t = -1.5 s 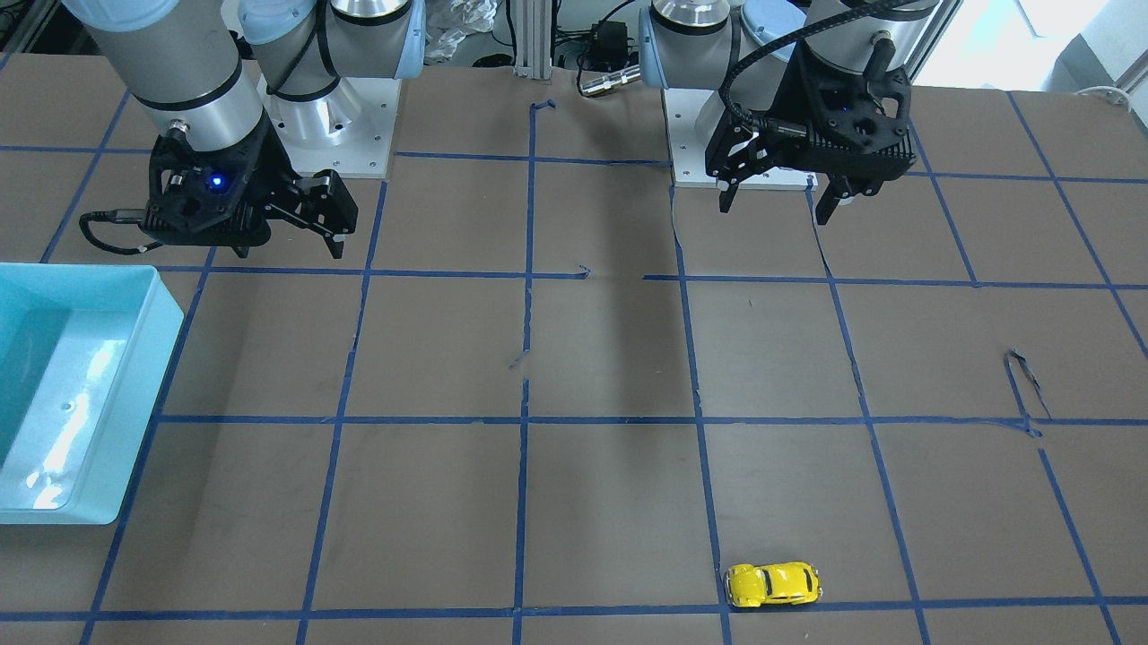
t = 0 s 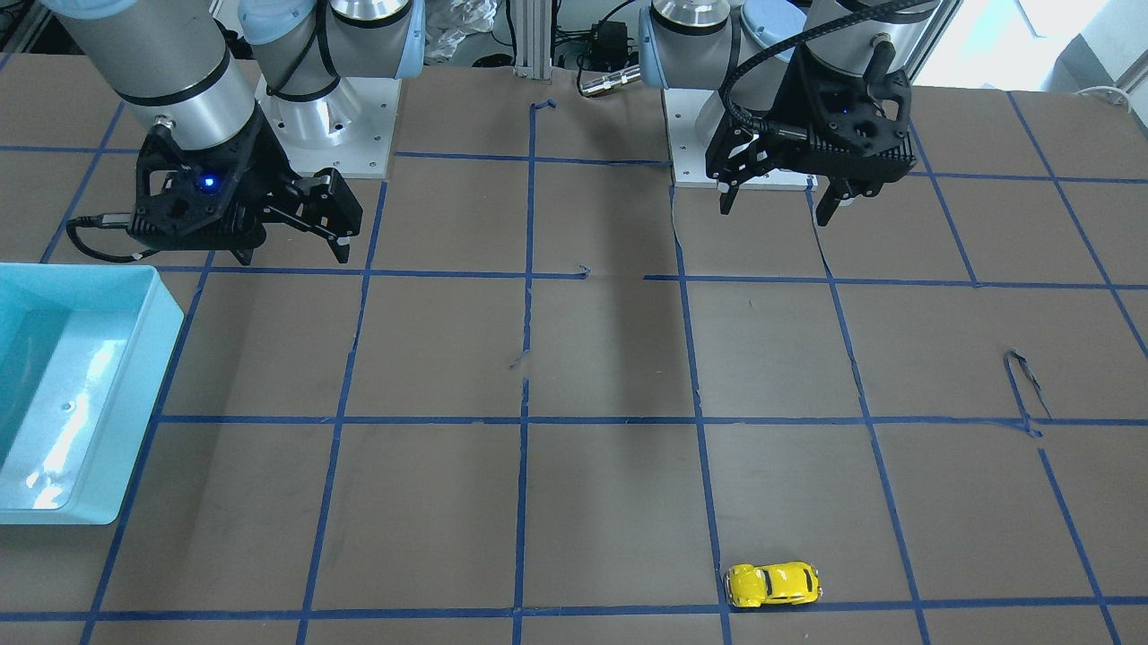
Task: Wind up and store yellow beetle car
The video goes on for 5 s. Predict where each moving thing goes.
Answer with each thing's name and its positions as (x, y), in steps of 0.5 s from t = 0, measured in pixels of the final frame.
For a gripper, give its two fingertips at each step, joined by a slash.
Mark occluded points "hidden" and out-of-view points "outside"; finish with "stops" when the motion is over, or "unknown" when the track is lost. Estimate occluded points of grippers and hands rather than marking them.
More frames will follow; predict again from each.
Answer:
robot's left gripper: (814, 219)/(726, 207) (814, 217)/(726, 206) (815, 218)/(727, 206) (817, 228)/(729, 215) (831, 345)/(745, 306) (825, 494)/(775, 418) (803, 586)/(783, 504) (787, 610)/(774, 531) (784, 611)/(770, 537) (779, 606)/(767, 541) (775, 597)/(766, 550)
robot's right gripper: (338, 250)/(249, 250) (331, 246)/(244, 246) (313, 250)/(223, 250) (311, 251)/(222, 250) (310, 246)/(219, 245) (313, 240)/(222, 239) (313, 234)/(222, 234) stops

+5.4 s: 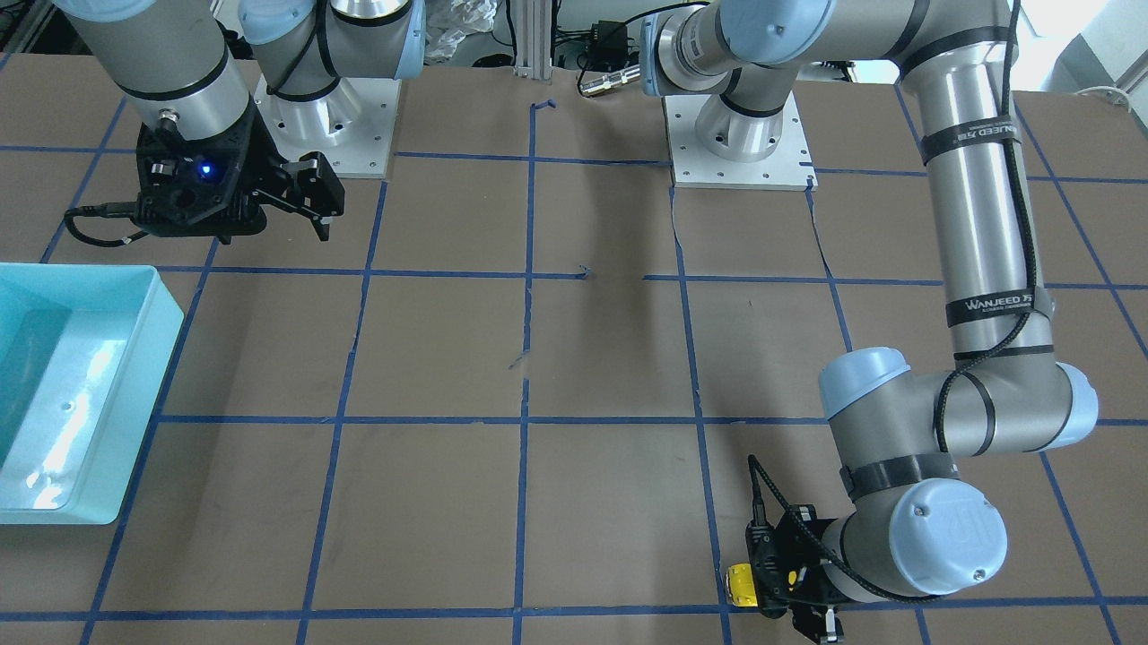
yellow beetle toy car: (773, 584) (774, 588) (775, 590) (776, 591) (779, 590) (784, 589) (791, 589) (799, 590) (808, 590) (816, 591) (823, 591)
robot's left gripper: (774, 599)/(767, 560) (773, 598)/(767, 567) (775, 604)/(769, 572) (774, 601)/(768, 570) (780, 602)/(774, 570) (785, 602)/(780, 571) (789, 601)/(784, 570) (798, 601)/(792, 570) (806, 602)/(799, 570) (817, 602)/(810, 570) (825, 602)/(817, 571)

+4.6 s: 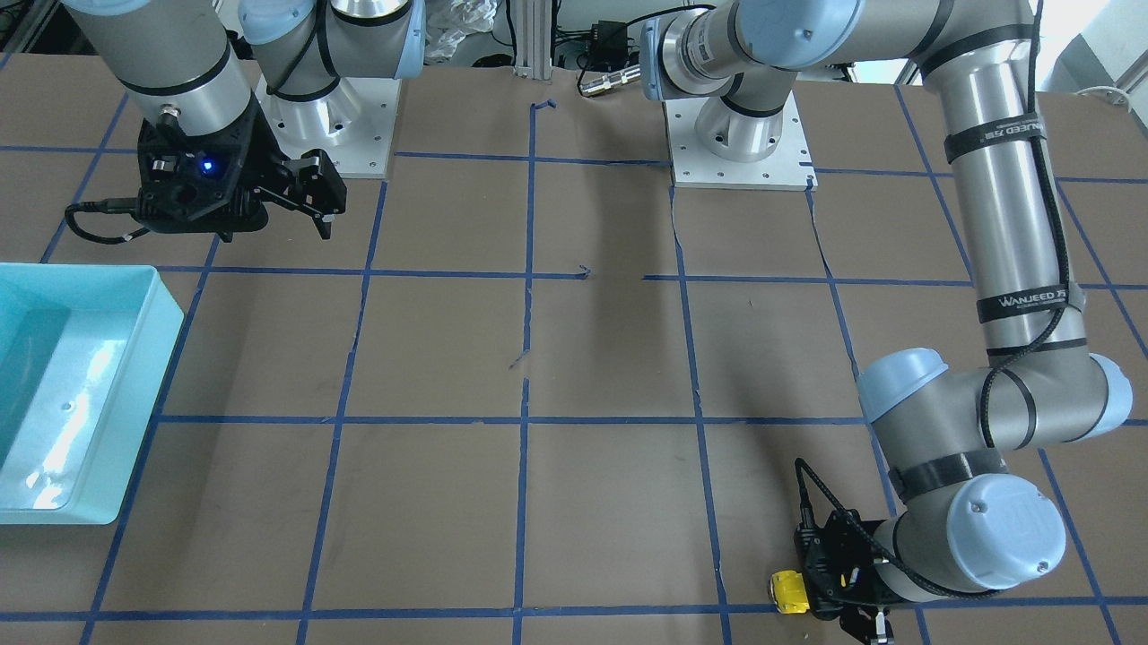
yellow beetle toy car: (818, 591) (824, 591) (831, 590) (837, 588) (844, 586) (850, 584) (786, 586) (722, 587) (620, 590) (480, 594) (448, 595)
robot's left gripper: (818, 602)/(811, 570) (828, 602)/(820, 571) (835, 602)/(828, 571) (838, 601)/(831, 570) (845, 600)/(838, 569) (849, 595)/(843, 564) (853, 600)/(843, 557) (865, 617)/(848, 541) (868, 617)/(849, 540) (857, 605)/(836, 527) (839, 514)/(799, 441)

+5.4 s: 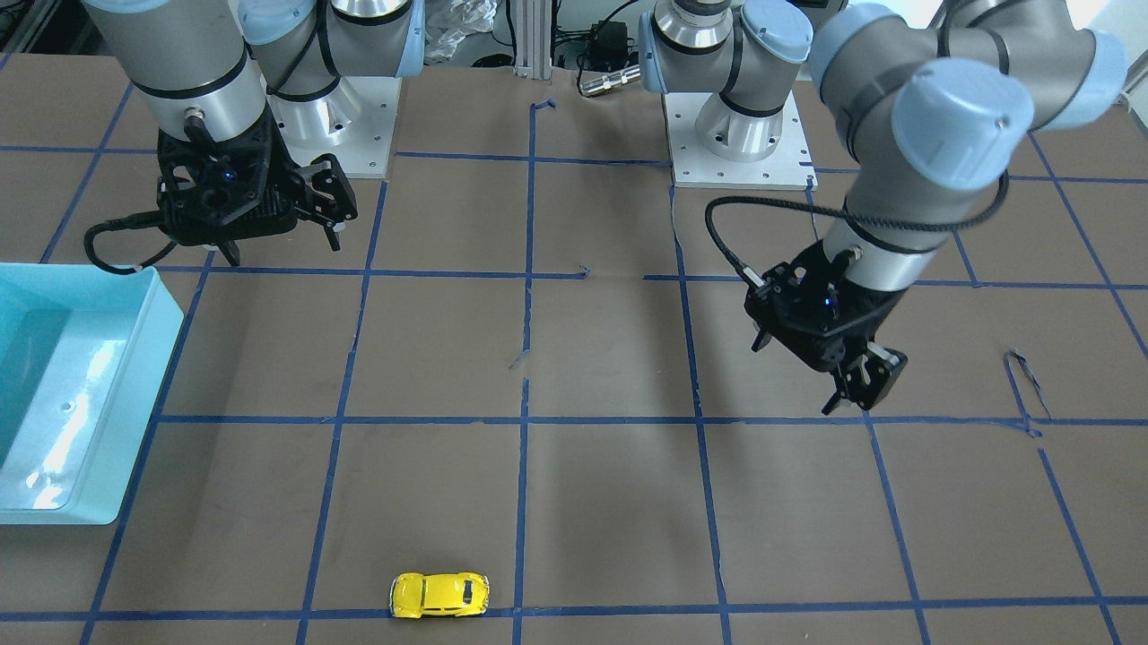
yellow beetle toy car: (439, 595) (439, 595) (439, 595) (439, 595) (439, 595) (439, 595) (433, 584) (427, 573) (353, 534) (211, 466) (68, 398)
robot's left gripper: (822, 411)/(759, 352) (803, 277)/(724, 243) (829, 198)/(743, 185) (824, 188)/(739, 179) (830, 193)/(744, 180) (833, 189)/(747, 175) stops
robot's right gripper: (330, 235)/(238, 247) (366, 335)/(285, 379) (384, 402)/(331, 466) (415, 463)/(380, 535) (428, 523)/(397, 598) (439, 533)/(411, 606) (445, 542)/(418, 616) (438, 556)/(424, 594) (376, 487)/(358, 526) (177, 388)/(155, 428) (31, 348)/(14, 386)

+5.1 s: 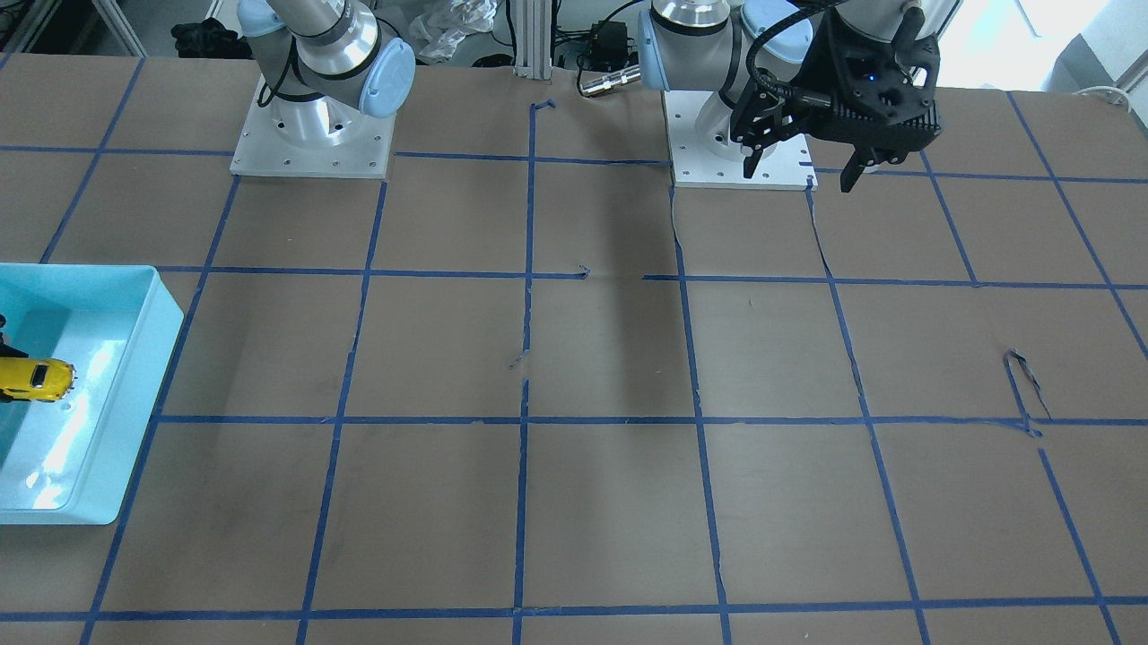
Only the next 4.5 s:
yellow beetle toy car: (27, 378) (48, 383) (57, 391) (59, 401) stops
robot's right gripper: (12, 349)/outside (27, 355)/(15, 388) (48, 369)/(38, 401) (39, 354)/(17, 418) (14, 310)/outside (87, 275)/outside (256, 259)/(161, 277) (361, 247)/(270, 255) (301, 235)/(210, 232) (285, 217)/(193, 213)

